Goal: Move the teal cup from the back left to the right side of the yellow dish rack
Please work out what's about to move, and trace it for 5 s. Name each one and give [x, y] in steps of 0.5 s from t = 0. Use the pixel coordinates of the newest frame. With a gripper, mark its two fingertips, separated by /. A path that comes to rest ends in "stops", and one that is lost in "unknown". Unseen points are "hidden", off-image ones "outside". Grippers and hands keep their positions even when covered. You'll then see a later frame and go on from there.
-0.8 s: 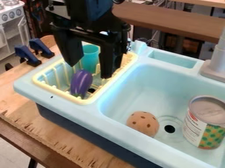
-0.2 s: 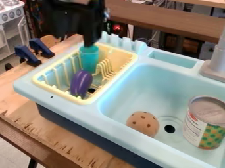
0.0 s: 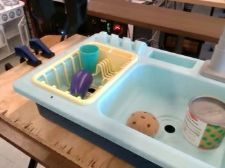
teal cup: [89, 59] [89, 59] [89, 59] [89, 59] [89, 59] [89, 59] [89, 59] [89, 59] [90, 59] [92, 59] [91, 50]
black robot gripper: [47, 26]/[74, 33] [42, 17]/[66, 22] [43, 14]/[65, 19] [53, 23]/[75, 29] [63, 33]/[82, 39] [65, 38]/[83, 44] [69, 43]/[86, 50] [72, 47]/[89, 54] [78, 48]/[89, 52] [84, 48]/[88, 49] [83, 38]/[87, 39]

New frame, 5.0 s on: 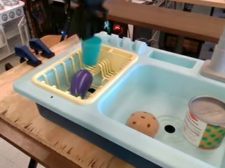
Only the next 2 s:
teal cup: [91, 50] [105, 44] [113, 49] [115, 59] [114, 65]
black robot gripper: [83, 38]/[87, 39] [96, 32]/[100, 33] [103, 39]/[107, 40] [104, 46]/[112, 48] [102, 45]/[116, 49]

